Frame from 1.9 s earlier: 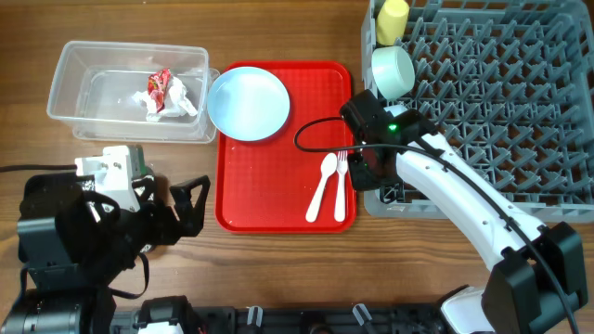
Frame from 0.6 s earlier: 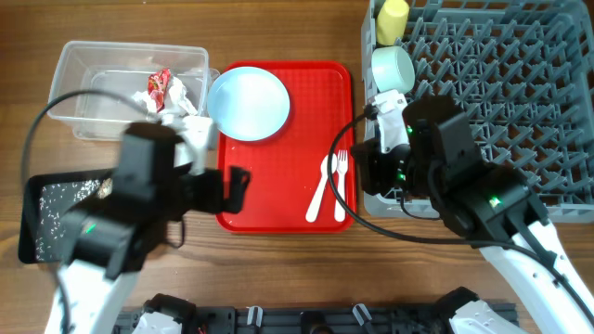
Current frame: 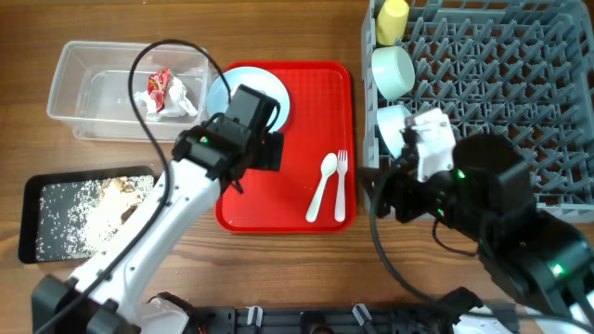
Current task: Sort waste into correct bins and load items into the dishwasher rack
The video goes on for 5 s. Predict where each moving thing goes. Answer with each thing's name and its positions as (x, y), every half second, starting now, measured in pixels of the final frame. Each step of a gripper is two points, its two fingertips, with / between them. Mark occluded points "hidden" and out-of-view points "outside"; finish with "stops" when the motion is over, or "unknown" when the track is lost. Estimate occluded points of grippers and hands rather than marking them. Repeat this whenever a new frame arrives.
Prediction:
light blue plate: (249, 104) (249, 104) (249, 104) (249, 104) (249, 104) (237, 107) (229, 107) (255, 91) (302, 69) (386, 101) (441, 145)
clear plastic bin with waste: (132, 92) (132, 92) (132, 92) (132, 92) (132, 92) (115, 95) (95, 100) stops
robot's left gripper: (222, 137)/(270, 145) (236, 121)/(275, 145) (235, 122)/(268, 151) (234, 113)/(264, 142) (243, 129)/(264, 151) (256, 140)/(257, 140) (257, 135)/(257, 135) (278, 85)/(278, 85) (304, 71)/(304, 71) (408, 110)/(408, 110) (465, 159)/(465, 159)
robot's right gripper: (360, 172)/(403, 153) (363, 184)/(412, 162) (364, 187)/(413, 165) (364, 187)/(413, 165) (364, 185)/(413, 163) (364, 185)/(413, 163) (364, 185)/(413, 163) (371, 182)/(423, 164) (402, 182)/(458, 175) (504, 215)/(572, 210) (547, 235)/outside

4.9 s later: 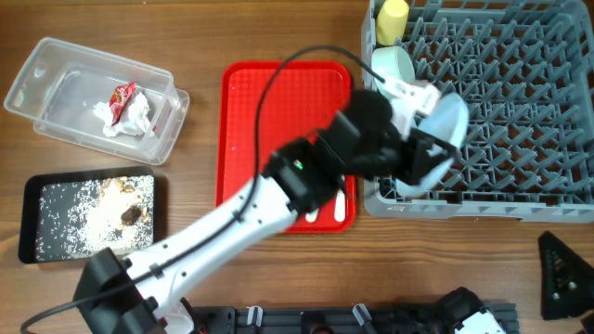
light blue plate: (434, 145) (461, 145) (467, 153) (458, 108) (446, 67) (441, 74) (437, 79) (441, 73) (450, 74) stops
robot's left gripper: (455, 150)/(455, 150) (476, 138)/(476, 138) (487, 141)/(488, 140) (463, 84)/(463, 84) (464, 54)/(464, 54) (456, 63)/(456, 63) (448, 66)/(471, 59) (427, 81)/(462, 69) (376, 66)/(421, 63) (195, 59)/(253, 56) (200, 95)/(256, 101)
robot's right gripper: (542, 233)/outside (547, 235)/outside (547, 235)/outside (546, 235)/outside (546, 235)/outside (547, 235)/outside (547, 235)/outside (547, 235)/outside (546, 235)/outside (545, 236)/outside (481, 211)/(551, 204)

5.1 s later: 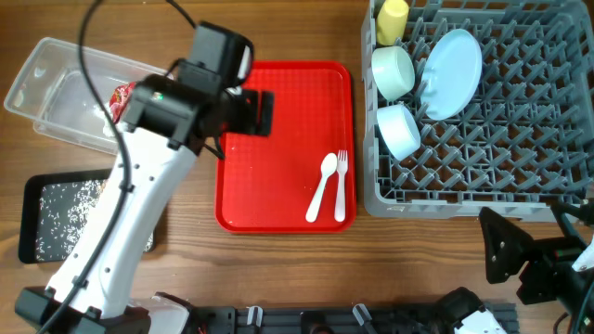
white plastic spoon: (322, 186) (322, 186) (322, 186) (322, 186) (322, 186) (322, 186) (320, 185) (317, 184) (339, 166) (379, 136) (449, 136)
robot's left gripper: (211, 106)/(265, 115) (201, 170)/(255, 177) (145, 223)/(202, 233) stops
robot's right gripper: (481, 209)/(551, 203) (453, 204)/(507, 192) (341, 186)/(378, 175) (295, 199)/(333, 192) (294, 186)/(328, 187) (304, 183)/(330, 189) (310, 177)/(329, 184) (318, 180)/(322, 182) (313, 170)/(315, 171) (360, 114)/(362, 113) (458, 118)/(460, 118)

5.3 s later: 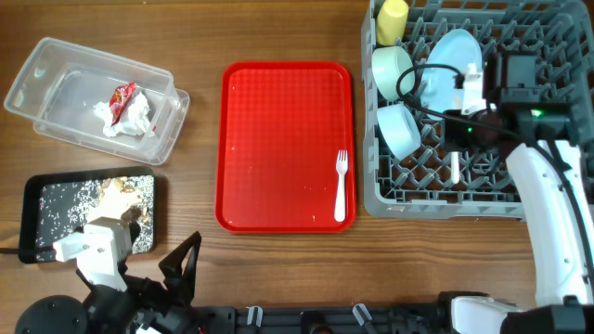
white plastic spoon: (455, 146) (442, 165) (436, 167) stops
white plastic fork: (341, 186) (341, 186) (341, 186) (341, 186) (341, 186) (341, 186) (341, 186) (341, 186) (343, 174) (347, 155) (351, 136)
robot's right gripper: (451, 133)/(453, 133) (439, 153)/(441, 153) (433, 155)/(459, 155) (416, 140)/(439, 139) (328, 166)/(347, 162) (324, 179)/(341, 178) (331, 172)/(348, 172) (332, 172)/(349, 171) (332, 178)/(346, 178) (334, 178)/(337, 178) (329, 129)/(332, 128)

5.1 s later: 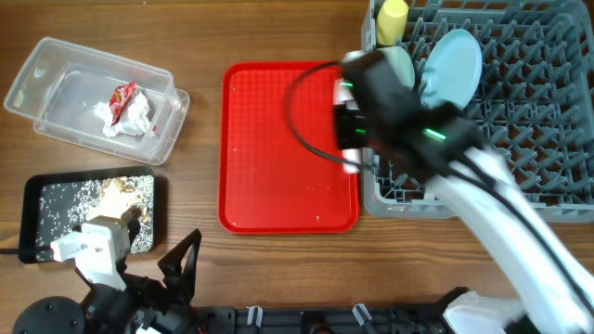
white plastic fork: (352, 133) (457, 142) (445, 161) (444, 160) (438, 165) (432, 171) stops
robot's left gripper: (140, 221)/(198, 232) (140, 221)/(198, 232) (140, 221)/(198, 232) (140, 221)/(198, 232) (141, 224)/(198, 234) (149, 219)/(207, 227) (172, 195)/(229, 200) (173, 194)/(230, 199) (119, 194)/(175, 182) (157, 197)/(205, 195) (173, 200)/(218, 201)
robot's right gripper: (348, 117)/(352, 116) (459, 126)/(463, 127) (442, 146)/(446, 146) (442, 145)/(445, 145) (436, 147)/(464, 148) (459, 169)/(495, 167) (438, 216)/(490, 221) stops

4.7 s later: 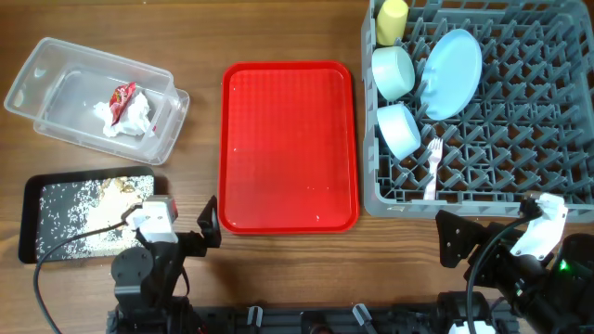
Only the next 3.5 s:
robot's right gripper: (439, 214)/(488, 225) (439, 214)/(488, 225) (438, 214)/(487, 225) (423, 181)/(472, 182) (401, 194)/(443, 191) stops

